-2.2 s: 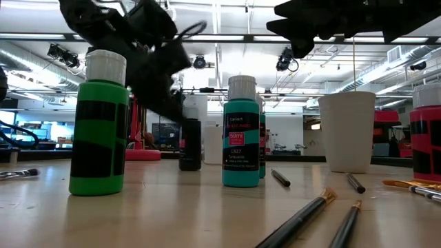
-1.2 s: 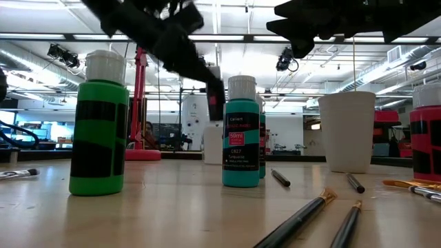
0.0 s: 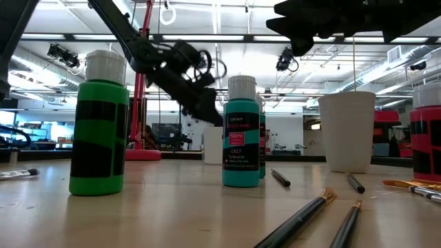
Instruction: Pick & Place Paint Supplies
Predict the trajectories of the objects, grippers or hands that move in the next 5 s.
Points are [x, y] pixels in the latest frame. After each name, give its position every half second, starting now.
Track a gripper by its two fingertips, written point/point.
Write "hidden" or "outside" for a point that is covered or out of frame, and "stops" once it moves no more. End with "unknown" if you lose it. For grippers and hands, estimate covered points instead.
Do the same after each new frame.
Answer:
green paint bottle: [100, 125] [100, 125] [100, 125] [100, 125] [100, 125] [100, 125] [100, 125] [100, 125] [100, 125] [102, 125] [125, 116]
robot's left gripper: [219, 123]/[224, 123] [221, 134]/[226, 134] [224, 135]/[229, 135] [224, 135]/[229, 136] [225, 116]/[230, 115] [210, 54]/[206, 43] [171, 16]/outside [137, 44]/[92, 19] [143, 38]/[95, 12] [148, 83]/[104, 63] [160, 87]/[137, 77]

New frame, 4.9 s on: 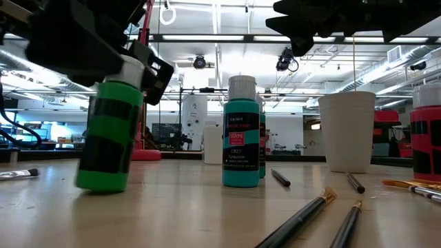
green paint bottle: [112, 125] [177, 79] [199, 83] [212, 127] hidden hidden hidden hidden hidden hidden hidden
robot's left gripper: [154, 85]/[125, 72] [194, 54]/[184, 47] [200, 69]/[202, 68] [216, 115]/[220, 115] [211, 128]/[216, 129] [207, 127]/[214, 129] [212, 99]/[218, 101] [218, 25]/[213, 10] [228, 11]/outside [259, 45]/[254, 35] [260, 19]/outside
robot's right gripper: [275, 8]/[267, 23] [275, 8]/[267, 22] [275, 4]/[267, 18] [274, 2]/[266, 15] [274, 1]/[266, 15] [274, 1]/[266, 15] [274, 1]/[266, 15] [275, 8]/[267, 23] [294, 13]/[280, 30] [352, 32]/[326, 48] [344, 15]/[317, 30]

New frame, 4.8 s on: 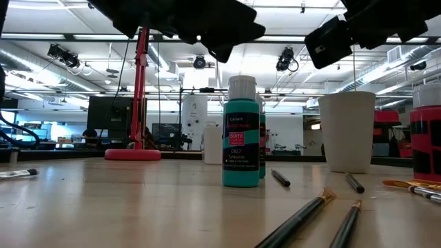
turquoise paint bottle: [241, 133] [241, 133] [240, 133] [249, 124] [249, 57] [231, 49] [225, 106] [226, 130] [227, 141] stops
robot's left gripper: [262, 32]/[253, 18] [259, 35]/[250, 14] [261, 93]/[256, 79] [255, 98]/[251, 92] [262, 23]/[260, 11] [229, 17]/[233, 14] [226, 90]/[231, 89] [228, 121]/[234, 121] [229, 124]/[234, 125] [231, 70]/[237, 68] [235, 3]/outside
robot's right gripper: [348, 23]/[322, 39] [340, 8]/[314, 23] [311, 23]/[294, 31] [310, 19]/[293, 28] [308, 16]/[292, 25] [308, 16]/[292, 25] [309, 16]/[292, 25] [308, 17]/[291, 26] [307, 14]/[290, 23] outside/[286, 4] outside

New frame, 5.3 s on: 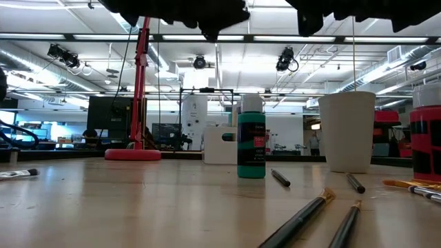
teal green paint bottle: [252, 137] [252, 137] [252, 137] [252, 137] [252, 137] [253, 112] [240, 86] [210, 114] [214, 133] hidden hidden
robot's left gripper: [248, 17]/[244, 7] [264, 80]/[257, 72] [268, 97]/[262, 90] [269, 93]/[262, 85] [261, 110]/[254, 105] [268, 91]/[264, 88] [230, 46]/[233, 45] [213, 103]/[217, 102] [216, 118]/[221, 119] [213, 121]/[218, 122] [211, 121]/[217, 122]
robot's right gripper: outside outside/[286, 3] outside/[286, 7] stops

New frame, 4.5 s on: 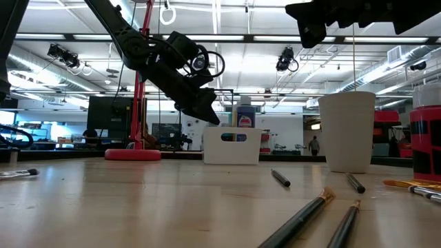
red paint bottle: [431, 134] [431, 134] [431, 134] [431, 134] [431, 134] [431, 134] [428, 133] [362, 81] [265, 47] [231, 86] [222, 102]
robot's left gripper: [213, 121]/[218, 122] [211, 121]/[217, 122] [238, 57]/[242, 52] [245, 48]/[247, 44] [243, 50]/[246, 46] [243, 51]/[246, 47] [243, 51]/[246, 47] [243, 51]/[246, 46] [240, 51]/[244, 47] [195, 22]/[199, 18] [189, 33]/[193, 30]
robot's right gripper: outside/[287, 10] outside/[287, 10] outside/[293, 13] outside [402, 44]/[360, 65] outside/[384, 101] outside/[399, 114] [347, 38]/[331, 43] outside/[246, 4] [211, 78]/[216, 80] [216, 95]/[223, 95]

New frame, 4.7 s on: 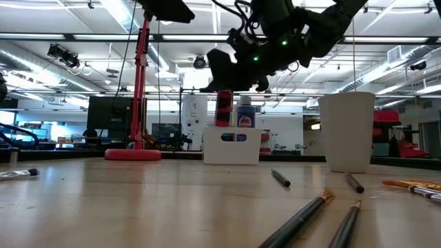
red paint bottle: [224, 105] [220, 100] [217, 95] [214, 89] [218, 82] [219, 84] [219, 94] [218, 94] [215, 80] [214, 78] [216, 86]
robot's left gripper: [190, 20]/[194, 17] [188, 42]/[192, 39] [185, 75]/[185, 74] [192, 73]/[193, 70] [211, 88]/[213, 85] [214, 85]/[216, 82] [213, 88]/[214, 86] [210, 96]/[213, 90] [215, 87]/[218, 79] [219, 77]/[221, 70] [217, 81]/[220, 75]
robot's right gripper: [209, 89]/[214, 90] [210, 94]/[216, 94] [204, 82]/[209, 83] [198, 66]/[202, 70] [195, 64]/[199, 68] [194, 62]/[197, 67] [198, 77]/[201, 81] [198, 75]/[201, 78] [193, 56]/[197, 61] [192, 52]/[197, 58] [204, 50]/[208, 55]

